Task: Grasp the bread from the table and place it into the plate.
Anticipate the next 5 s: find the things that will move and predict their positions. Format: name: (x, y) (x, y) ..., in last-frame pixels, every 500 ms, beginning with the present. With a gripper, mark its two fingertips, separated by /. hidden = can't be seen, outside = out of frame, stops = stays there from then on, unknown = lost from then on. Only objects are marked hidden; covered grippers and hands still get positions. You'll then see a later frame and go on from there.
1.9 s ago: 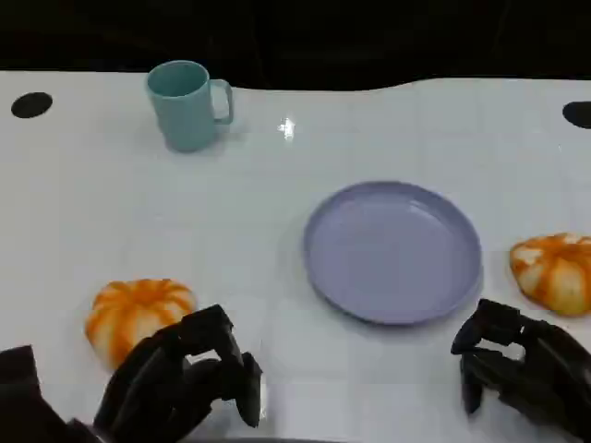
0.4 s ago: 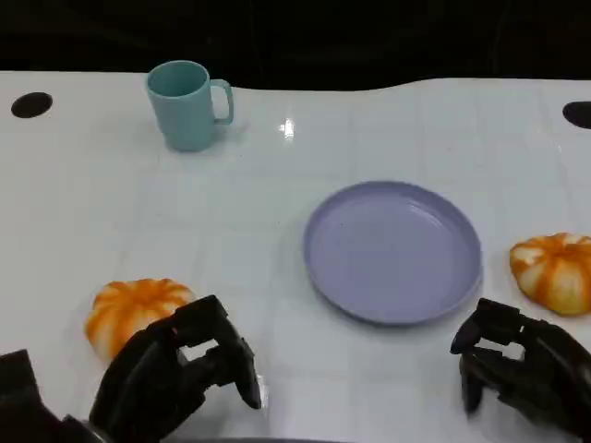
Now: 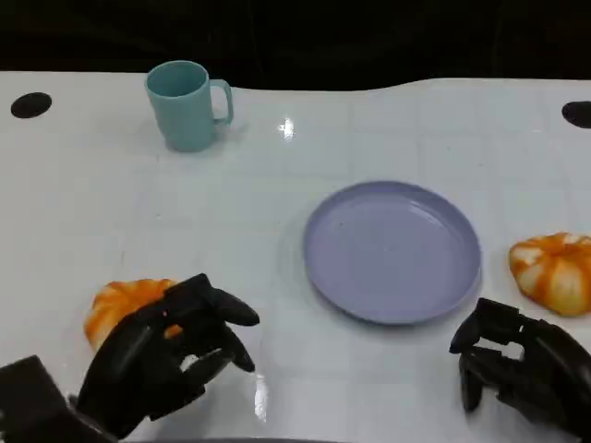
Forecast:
orange striped bread roll: (140, 323) (140, 323) (140, 323) (140, 323) (140, 323) (139, 319) (149, 314) (162, 299) (198, 270) (261, 243) (319, 221)
left black robot gripper: (228, 354)/(259, 321) (246, 375)/(252, 279) (193, 388)/(216, 281) (178, 378)/(202, 287) (162, 368)/(188, 292) (151, 358)/(179, 293) (157, 352)/(185, 296) (167, 339)/(195, 286) (201, 311)/(228, 258) (262, 282)/(288, 231) (317, 259)/(343, 210)

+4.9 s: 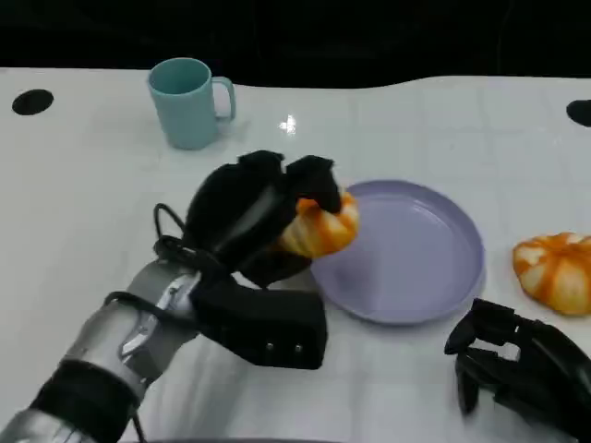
orange striped bread roll: (311, 221) (348, 221) (385, 221) (376, 231) (367, 241) (361, 247) stops
left black robot gripper: (310, 259)/(335, 209) (344, 260)/(373, 212) (377, 260)/(411, 214) (371, 265)/(407, 205) (366, 269)/(402, 196) (358, 278)/(393, 203) (346, 293)/(375, 235) (334, 309)/(352, 268) (316, 334)/(315, 318) (296, 359)/(289, 354) (280, 365)/(272, 365)

